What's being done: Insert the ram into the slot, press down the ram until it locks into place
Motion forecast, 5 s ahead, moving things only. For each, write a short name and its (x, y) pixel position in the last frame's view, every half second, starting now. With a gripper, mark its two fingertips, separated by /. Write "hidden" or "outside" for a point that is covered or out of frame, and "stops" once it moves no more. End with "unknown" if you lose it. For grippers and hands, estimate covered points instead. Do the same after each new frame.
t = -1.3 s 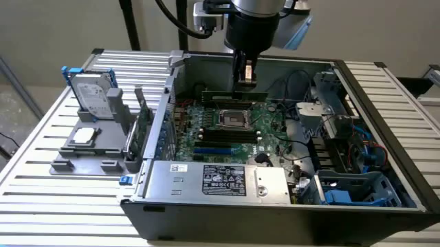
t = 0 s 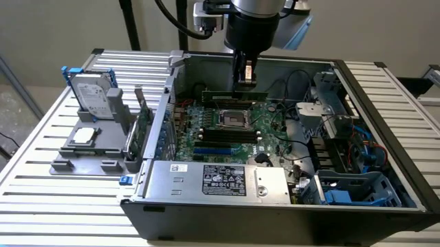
green RAM stick: (234, 97) (234, 98) (234, 99) (234, 101) (234, 102) (234, 103) (234, 106) (233, 107) (233, 109) (232, 112) (232, 115)
gripper: (236, 96)/(236, 97) (236, 96)/(236, 97) (236, 98)/(236, 99) (236, 100)/(236, 101) (235, 102)/(235, 103) (235, 103)/(235, 104) (235, 105)/(235, 106) (234, 107)/(234, 108) (234, 109)/(234, 110) (234, 112)/(234, 113) (234, 115)/(234, 116)

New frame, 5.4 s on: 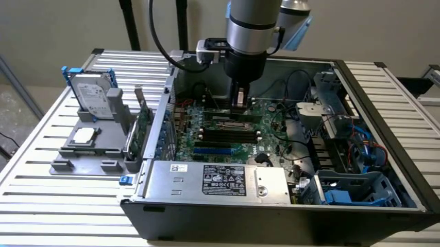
green RAM stick: (232, 117) (232, 120) (231, 122) (231, 124) (231, 126) (231, 127) (231, 128) (231, 129) stops
gripper: (234, 118)/(234, 119) (233, 120)/(233, 121) (233, 123)/(233, 124) (233, 125)/(233, 126) (232, 126)/(232, 127) (232, 126)/(232, 127) (233, 128)/(233, 129) (233, 128)/(233, 129) stops

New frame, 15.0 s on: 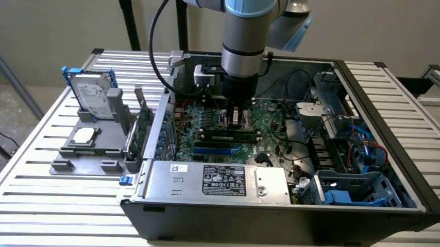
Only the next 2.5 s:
gripper: (231, 135)/(231, 135) (231, 130)/(231, 130) (234, 124)/(234, 125) stops

